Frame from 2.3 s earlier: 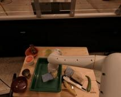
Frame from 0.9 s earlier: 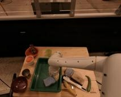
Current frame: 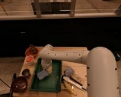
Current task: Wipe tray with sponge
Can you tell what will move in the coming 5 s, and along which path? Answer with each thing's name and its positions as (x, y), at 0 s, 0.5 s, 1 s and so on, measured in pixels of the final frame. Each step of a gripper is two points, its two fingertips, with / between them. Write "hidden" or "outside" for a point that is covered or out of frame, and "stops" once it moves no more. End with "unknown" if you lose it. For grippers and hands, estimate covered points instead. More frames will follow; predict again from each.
blue-gray sponge: (43, 75) (42, 83) (49, 85) (48, 78) (43, 78) (45, 84) (50, 83) (48, 77) (47, 76) stops
robot's right gripper: (47, 72)/(46, 72) (45, 80)/(44, 80) (52, 82)/(51, 82) (53, 75)/(52, 75) (46, 75)/(46, 74) (46, 83)/(46, 82) (54, 82)/(53, 81) (52, 75)/(52, 74) (50, 73)/(49, 73) stops

